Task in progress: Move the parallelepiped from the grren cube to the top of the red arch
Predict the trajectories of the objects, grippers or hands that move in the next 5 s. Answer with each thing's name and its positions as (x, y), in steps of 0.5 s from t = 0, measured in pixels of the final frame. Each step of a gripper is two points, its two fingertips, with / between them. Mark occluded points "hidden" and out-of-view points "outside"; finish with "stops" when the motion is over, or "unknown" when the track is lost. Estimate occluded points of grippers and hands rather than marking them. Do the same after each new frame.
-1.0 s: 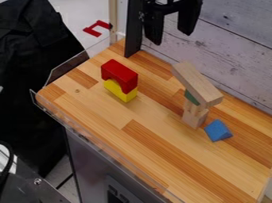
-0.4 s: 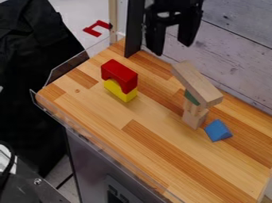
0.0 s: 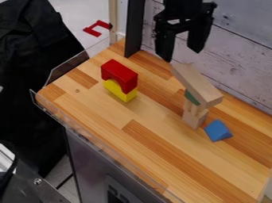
long flat wooden block: (197, 84) (197, 84) (197, 84) (197, 84) (197, 84) (197, 84) (198, 83) (181, 57) (150, 50) (132, 55) (125, 60)
black robot gripper: (167, 60)/(196, 51) (190, 64)/(220, 56) (193, 67)/(224, 58) (189, 78)/(219, 70) (188, 84)/(217, 77) (185, 87)/(212, 79) (190, 86)/(208, 79) (173, 61)/(192, 52) (141, 54)/(158, 45) (125, 59)/(141, 49) (119, 64)/(135, 54)

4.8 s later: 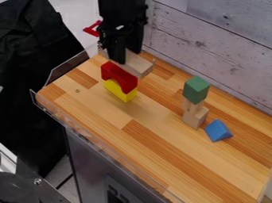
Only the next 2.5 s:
long flat wooden block: (126, 58) (125, 63) (124, 66) (123, 68) (123, 69) (124, 70)
black robot gripper: (120, 63)/(136, 53) (119, 66)/(134, 57) (118, 69)/(133, 59) (118, 67)/(134, 57) (120, 52)/(142, 42) (122, 39)/(149, 29)

